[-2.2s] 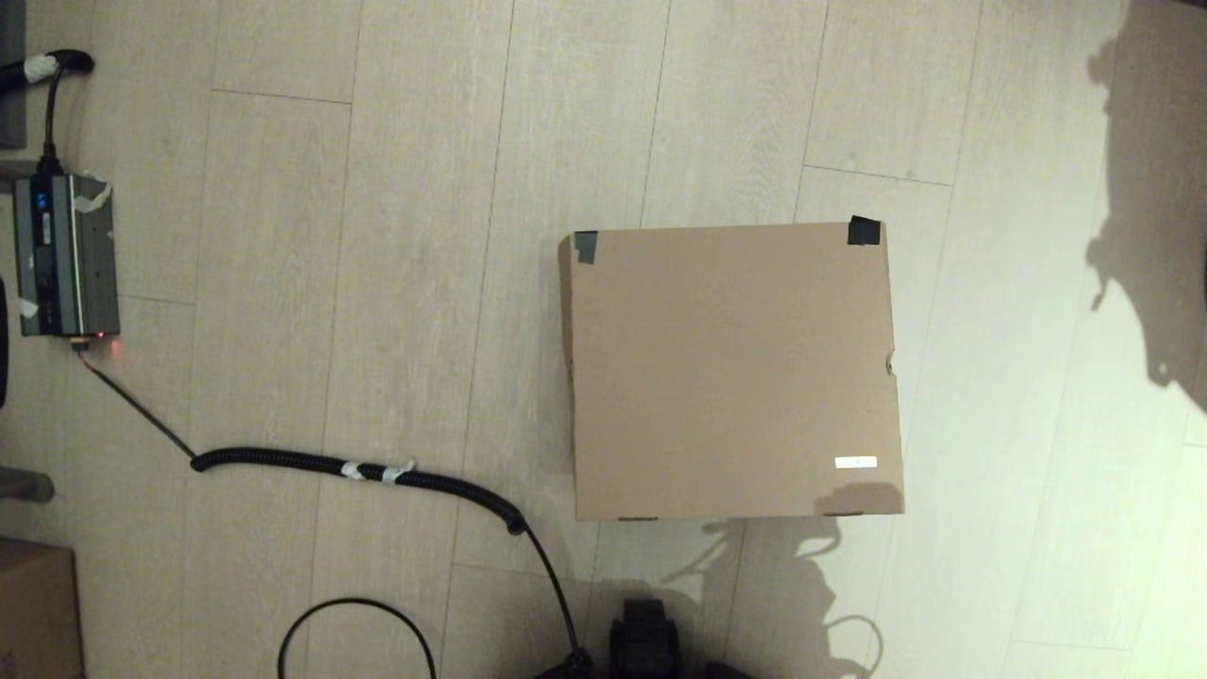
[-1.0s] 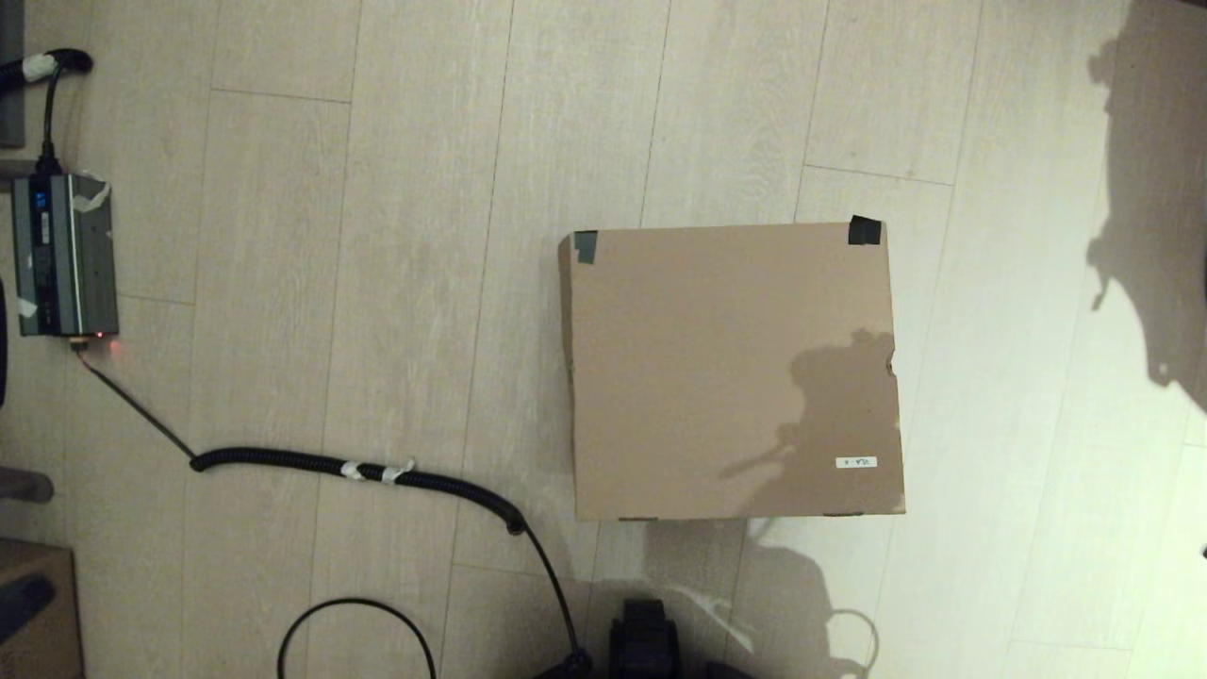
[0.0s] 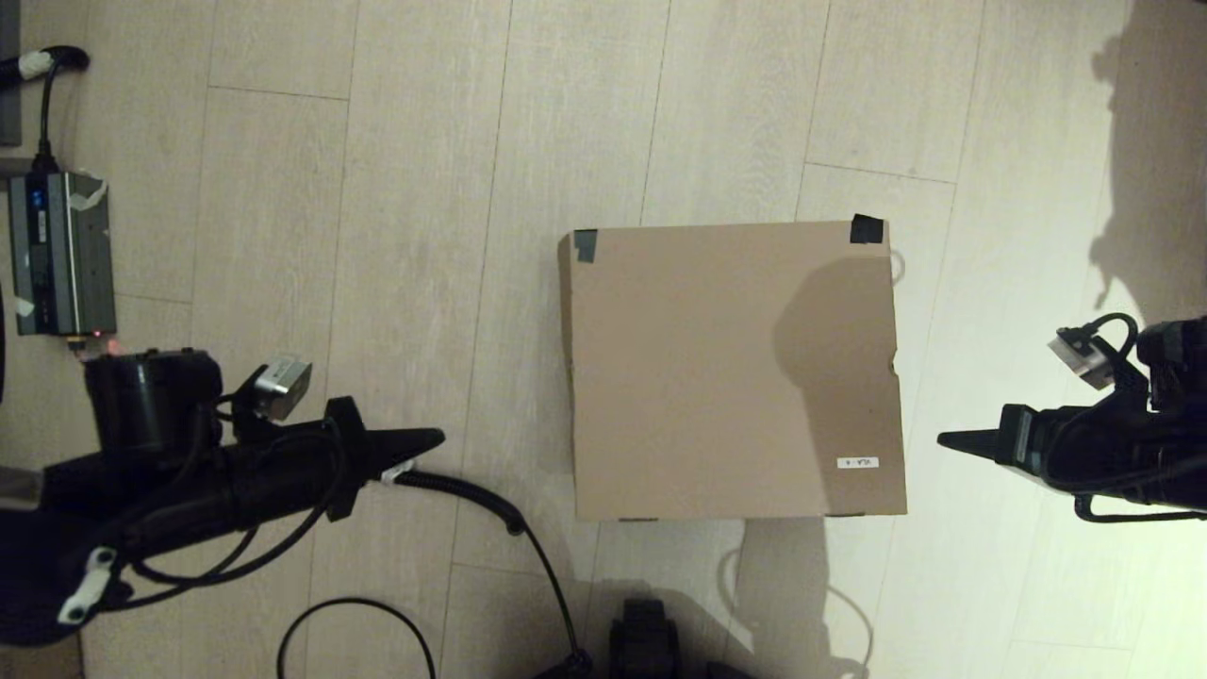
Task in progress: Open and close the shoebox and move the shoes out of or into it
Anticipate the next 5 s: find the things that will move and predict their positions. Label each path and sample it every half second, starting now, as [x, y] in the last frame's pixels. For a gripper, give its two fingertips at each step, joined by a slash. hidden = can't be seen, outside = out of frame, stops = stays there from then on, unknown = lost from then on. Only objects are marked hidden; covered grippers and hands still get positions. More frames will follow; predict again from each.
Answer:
brown cardboard shoebox: [732, 372] [732, 372] [732, 374] [732, 377] [740, 382] [770, 383] [802, 336] [799, 315] [787, 282] [763, 209] [720, 231]
robot's left gripper: [424, 453]/[425, 451] [458, 455]/[459, 453] [457, 461]/[458, 459] [458, 462]/[459, 460] [457, 459]/[458, 458] [458, 466]/[459, 464] [485, 497]/[486, 495] [534, 445]/[535, 443] [578, 326]/[579, 324] [556, 201]/[558, 198] [551, 166]/[552, 163]
robot's right gripper: [941, 442]/[943, 443] [899, 438]/[901, 438] [868, 450]/[869, 451] [868, 458]/[869, 459] [883, 444]/[884, 445] [912, 375]/[912, 377] [941, 275]/[940, 277] [937, 232]/[937, 234] [931, 244]/[931, 246] [958, 268]/[958, 270] [969, 273]/[970, 275]

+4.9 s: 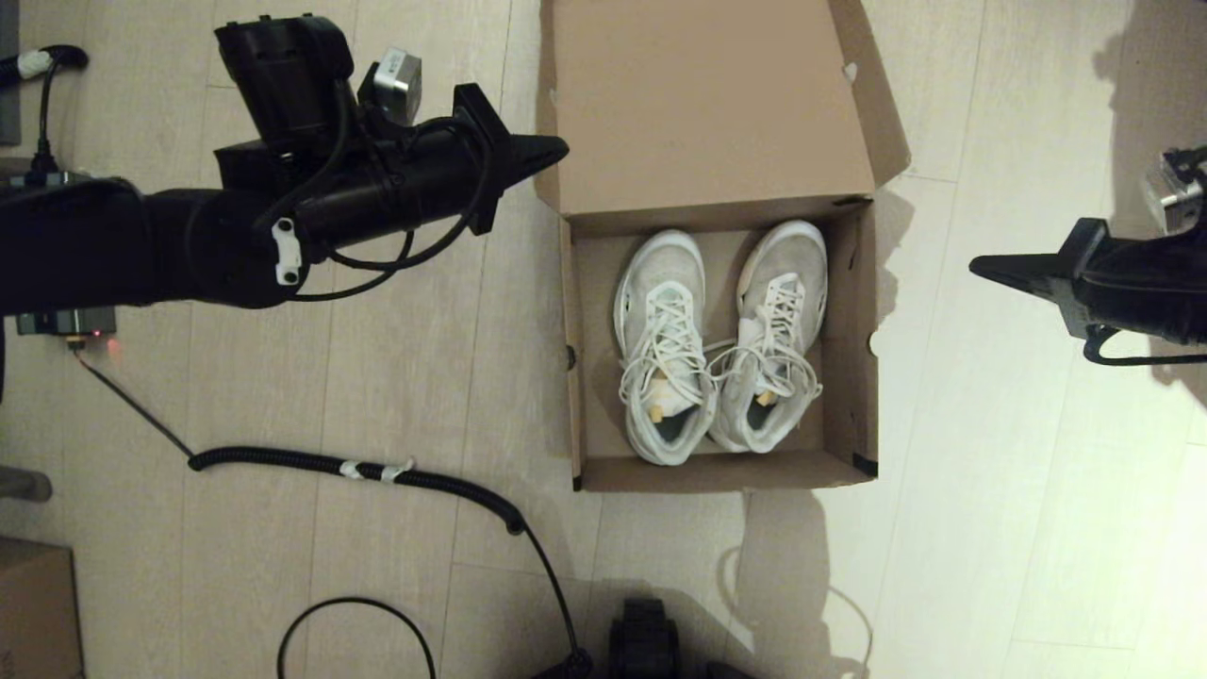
robot's left gripper: [556, 159]/[557, 156] [499, 307]/[501, 306] [513, 333]/[515, 333] [547, 290]/[549, 289] [576, 265]/[578, 265] [525, 259]/[527, 258] [414, 242]/[416, 241] [350, 249]/[353, 248] [349, 264]/[351, 263] [347, 274]/[349, 273] [346, 290]/[348, 289]
robot's right gripper: [974, 266]/[974, 268] [934, 318]/[937, 318] [901, 371]/[903, 371] [894, 413]/[897, 413] [901, 423]/[904, 423] [898, 363]/[901, 363] [795, 409]/[797, 409] [740, 421]/[748, 420] [733, 435]/[781, 420] [698, 434]/[762, 411] [684, 418]/[756, 394]

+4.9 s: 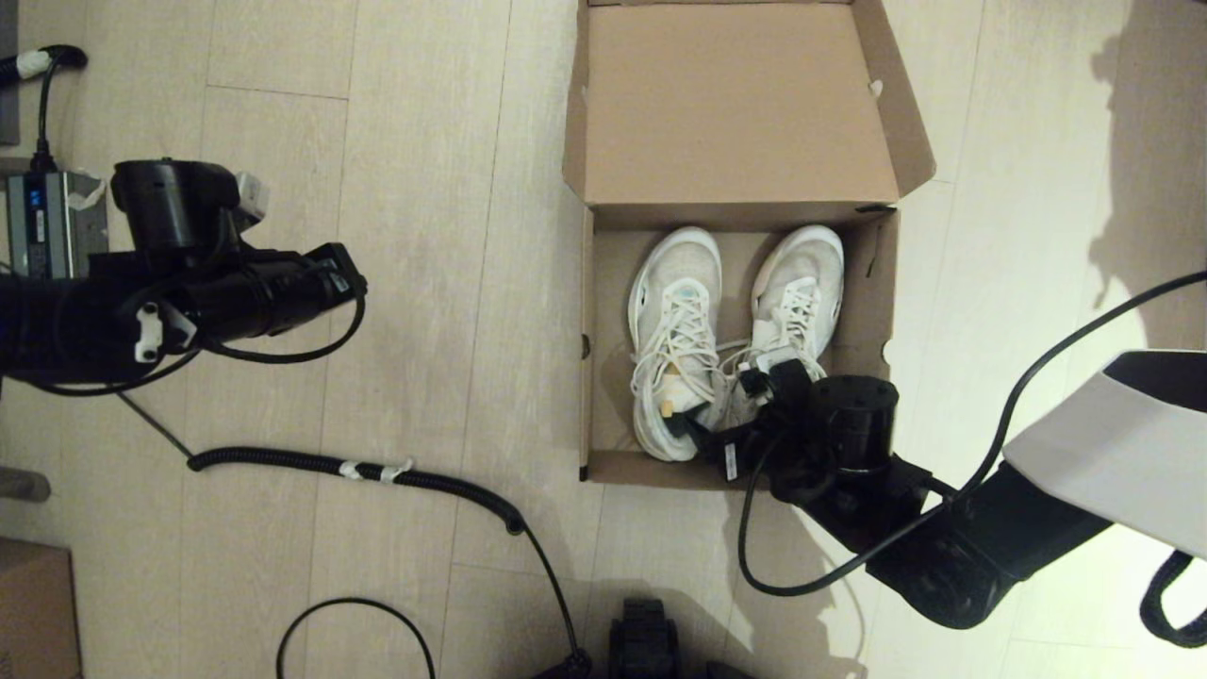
white sneaker: [677, 343] [679, 343] [680, 342] [718, 327] [796, 296] [875, 265] [1043, 249] [1049, 238] [971, 246] [947, 253] [947, 255]
white sneaker: [785, 341] [786, 338] [779, 336] [813, 324] [900, 300] [986, 276] [1145, 258] [1161, 225] [1065, 240] [1026, 257] [1022, 260]
robot's left gripper: [348, 289]/[350, 288] [341, 295]/[343, 294] [333, 296]/[335, 295] [295, 271]/[298, 270] [280, 257]/[283, 256] [210, 241]/[213, 240] [163, 327]/[166, 325] [176, 366]/[179, 364] [165, 358]/[168, 356] [156, 364]/[159, 362] [130, 396]/[133, 394]
robot's right gripper: [687, 425]/[757, 401] [692, 408]/[749, 391] [704, 400]/[732, 392] [711, 392]/[741, 386] [749, 374]/[781, 370] [851, 340]/[881, 339] [1134, 297]/[1176, 298] [1155, 240]/[1193, 240] [1010, 282]/[1042, 281] [986, 292]/[1062, 291] [1012, 313]/[1115, 314]

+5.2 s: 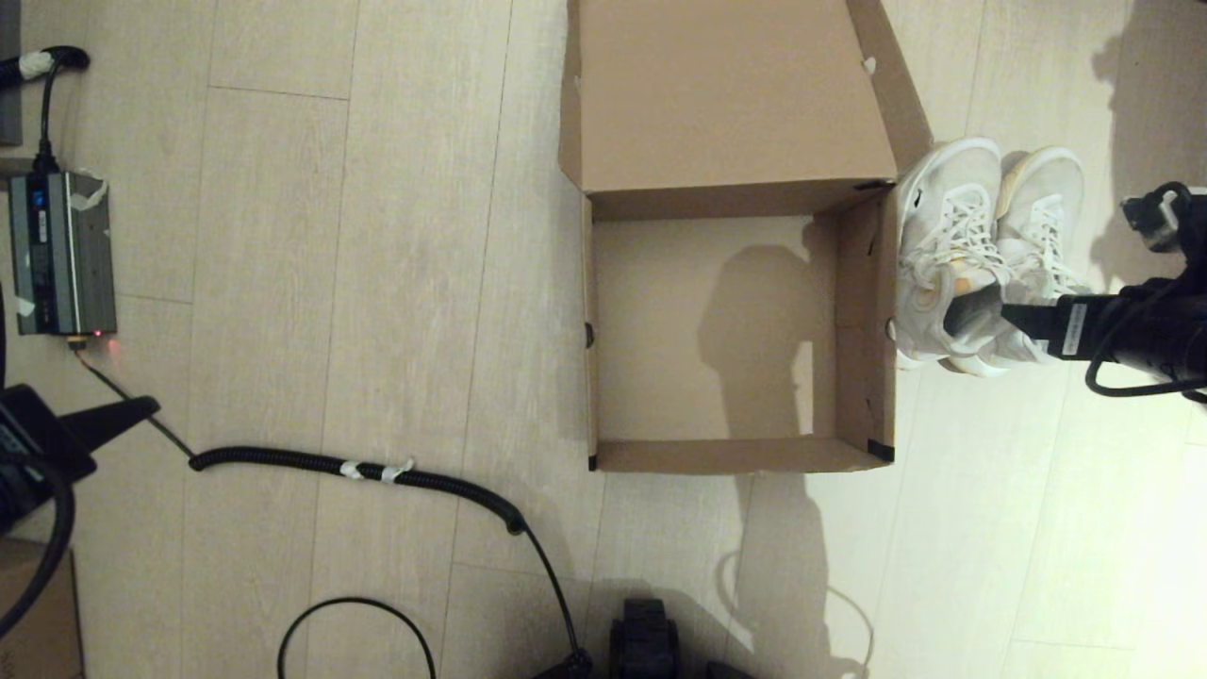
white sneaker: [947, 255] [947, 255] [945, 253] [945, 251] [946, 251] [968, 260] [1024, 269] [1076, 267] [1041, 255] [936, 279] [826, 372]
white sneaker: [1022, 260] [1022, 260] [1022, 260] [1019, 260] [1015, 259] [1049, 263] [1114, 263] [1168, 257] [1141, 249] [1043, 276] [913, 362]
robot's left gripper: [129, 414]/[132, 412] [159, 417]/[162, 415] [169, 427]/[172, 425] [173, 433]/[176, 431] [175, 434]/[178, 432] [163, 430]/[166, 429] [149, 441]/[152, 439] [157, 462]/[160, 460] [165, 473]/[168, 471] [172, 477]/[175, 475] [180, 473]/[183, 472]
robot's right gripper: [1003, 311]/[1108, 315] [959, 288]/[1054, 290] [967, 300]/[1056, 303] [957, 302]/[1039, 305] [972, 302]/[1012, 303] [1016, 294]/[1039, 295] [1118, 281]/[1145, 283] outside [1146, 258]/[1172, 260] [1037, 273]/[1060, 274] [908, 374]/[928, 372]

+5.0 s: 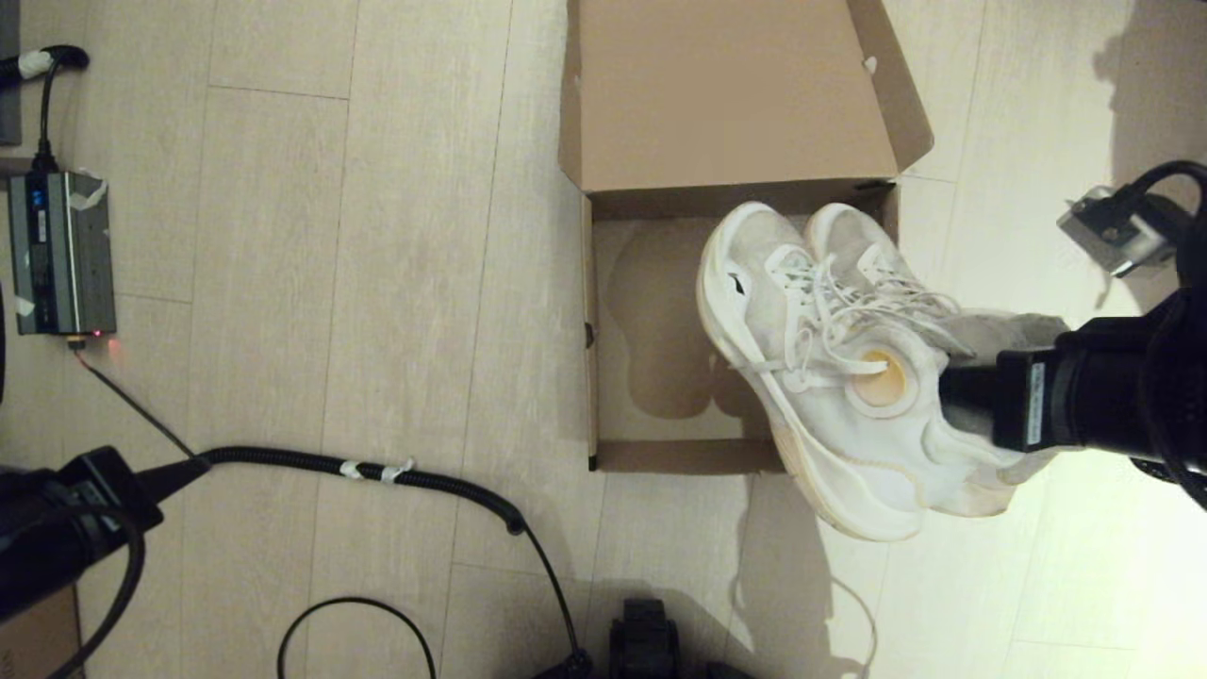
white sneaker: [826, 372] [754, 345] [728, 347] [712, 345] [709, 360] [701, 350] [698, 338] [697, 337] [694, 337] stops
white sneaker: [913, 362] [849, 338] [820, 338] [797, 336] [790, 347] [781, 335] [783, 334] [782, 335] [780, 336] stops
robot's left gripper: [180, 473]/[183, 472] [177, 446]/[180, 444] [183, 451]/[186, 449] [167, 450]/[170, 449] [176, 444]/[179, 442] [171, 453]/[173, 451] [239, 502]/[241, 501] [375, 464]/[378, 464] [426, 437]/[428, 436] [471, 365]/[473, 364] [479, 330]/[481, 330]
robot's right gripper: [908, 374]/[928, 372] [820, 341]/[839, 340] [796, 354]/[815, 352] [773, 363]/[791, 360] [769, 381]/[786, 377] [751, 394]/[807, 382] [840, 354]/[906, 349] [1011, 347]/[1015, 347] [926, 363]/[929, 364] [891, 388]/[893, 388] [866, 447]/[868, 447]

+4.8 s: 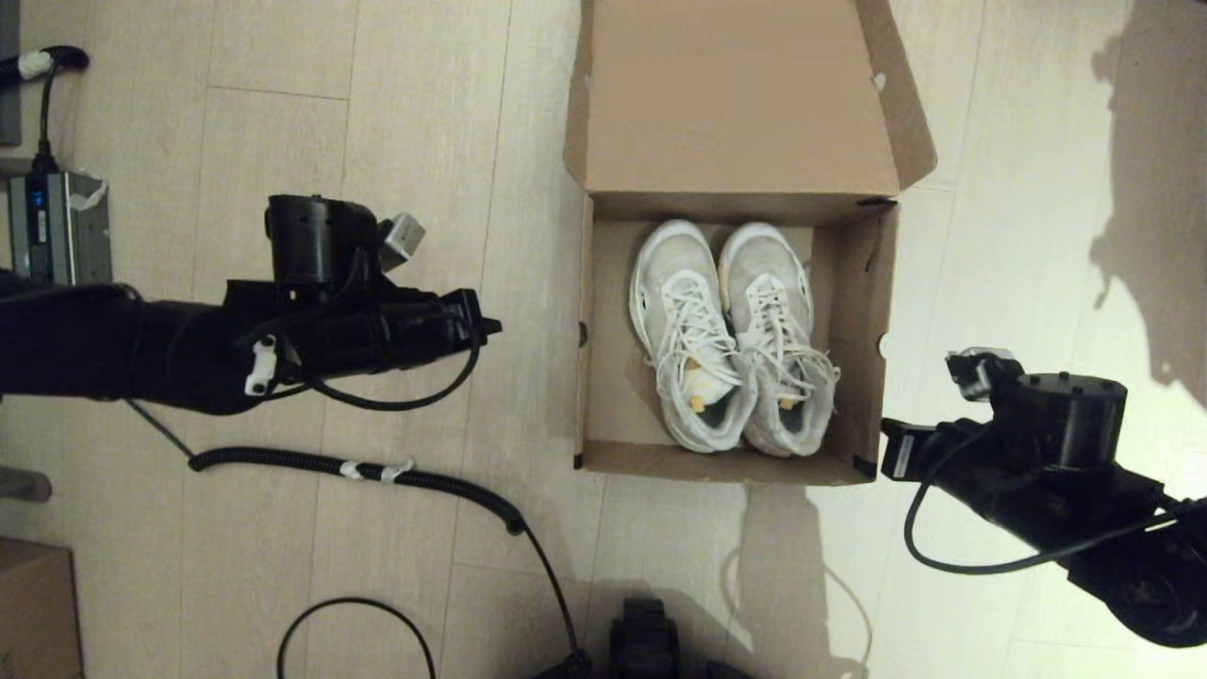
brown cardboard shoebox: [737, 234] [736, 236] [736, 236] [736, 236] [736, 236] [736, 236] [740, 237] [748, 241] [748, 248] [732, 264] [732, 264]
white sneaker: [690, 336] [681, 334] [681, 334] [681, 334] [681, 334] [681, 334] [683, 335] [691, 341] [689, 350] [662, 370] [662, 370]
white sneaker: [777, 339] [768, 343] [768, 343] [768, 343] [768, 343] [768, 343] [771, 345] [776, 351] [774, 363] [747, 392] [747, 392]
robot's left gripper: [485, 332]/[487, 331] [478, 320]/[481, 319] [506, 273]/[508, 272] [522, 194]/[523, 193] [555, 156]/[557, 154] [571, 168]/[572, 166] [583, 179]/[584, 178] [598, 200]/[599, 199] [586, 199]/[586, 198] [559, 234]/[559, 233] [546, 196]/[547, 194]
robot's right gripper: [878, 426]/[881, 426] [906, 421]/[909, 421] [918, 325]/[920, 325] [903, 280]/[905, 281] [916, 255]/[917, 256] [919, 226]/[921, 227] [909, 207]/[910, 209] [895, 208]/[896, 210] [879, 234]/[880, 236] [862, 282]/[863, 284] [880, 277]/[881, 279]

